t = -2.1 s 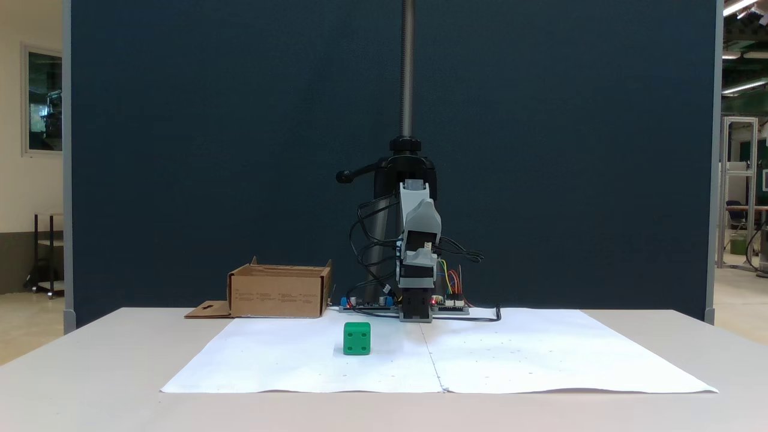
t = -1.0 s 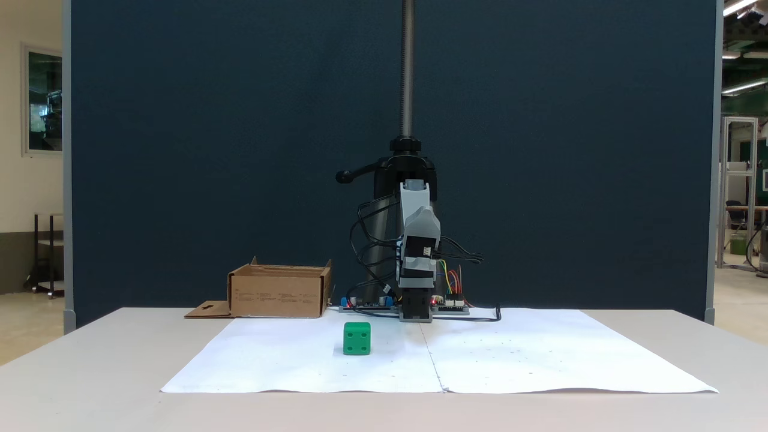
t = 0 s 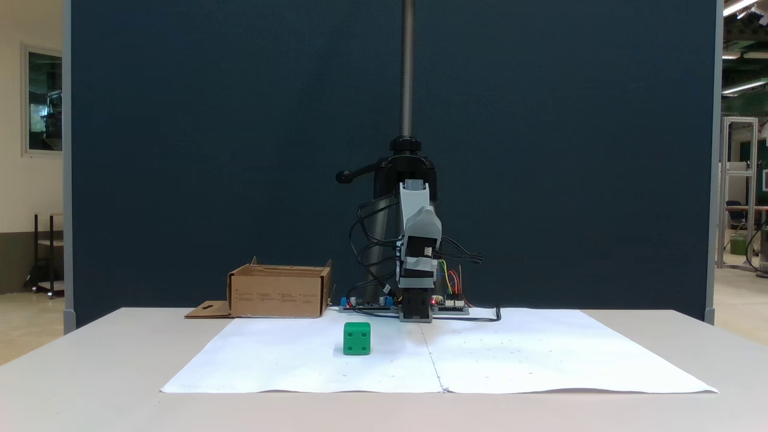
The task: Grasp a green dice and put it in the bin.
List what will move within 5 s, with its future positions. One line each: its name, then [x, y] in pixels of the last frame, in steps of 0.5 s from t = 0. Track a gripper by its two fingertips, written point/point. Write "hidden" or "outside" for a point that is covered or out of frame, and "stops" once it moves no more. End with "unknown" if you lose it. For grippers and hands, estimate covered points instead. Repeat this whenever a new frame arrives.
gripper: [430, 201]/[431, 239] [437, 211]/[437, 251] [438, 197]/[436, 235] [410, 268]/[413, 281] [366, 300]/[379, 302] [323, 299]/[347, 296] [319, 298]/[337, 295] [335, 308]/[340, 302] [352, 316]/[353, 308] [342, 322]/[353, 314] [351, 340]/[359, 328]

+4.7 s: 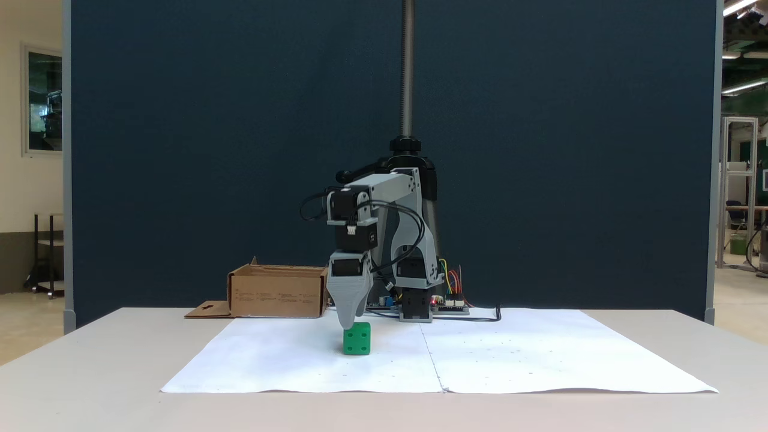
green dice: [356, 338] [356, 338] [356, 338] [356, 338] [356, 338] [356, 338] [345, 322] [316, 283] [298, 269] [280, 255] [269, 246]
gripper: [346, 334]/[356, 323] [351, 348]/[360, 334] [351, 358]/[358, 342] [352, 363]/[357, 347] [353, 366]/[358, 350] [358, 364]/[360, 353] [352, 363]/[354, 356] [296, 289]/[309, 296] [219, 231]/[233, 245] [231, 226]/[242, 238] [249, 239]/[261, 249]

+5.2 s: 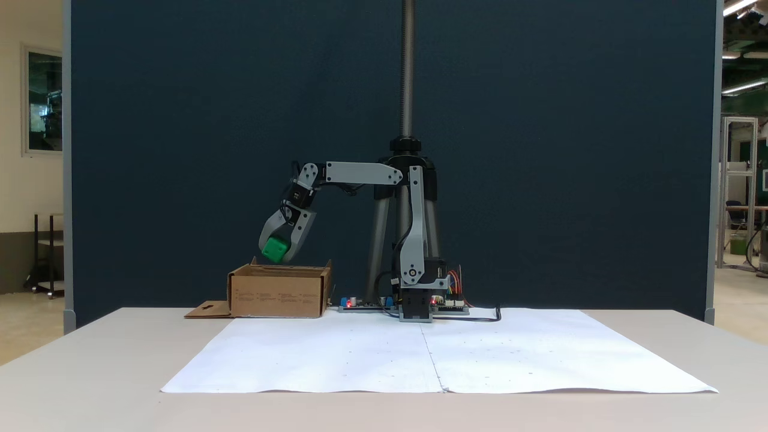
green dice: [274, 250] [271, 270] hidden hidden hidden hidden hidden hidden hidden hidden hidden
gripper: [251, 244]/[264, 253] [248, 244]/[267, 256] [242, 236]/[265, 252] [225, 166]/[243, 200] [347, 187]/[360, 224] [433, 231]/[435, 265] [428, 295]/[430, 324] [428, 258]/[431, 296] [427, 223]/[431, 263] [426, 201]/[430, 240] [425, 197]/[430, 236]

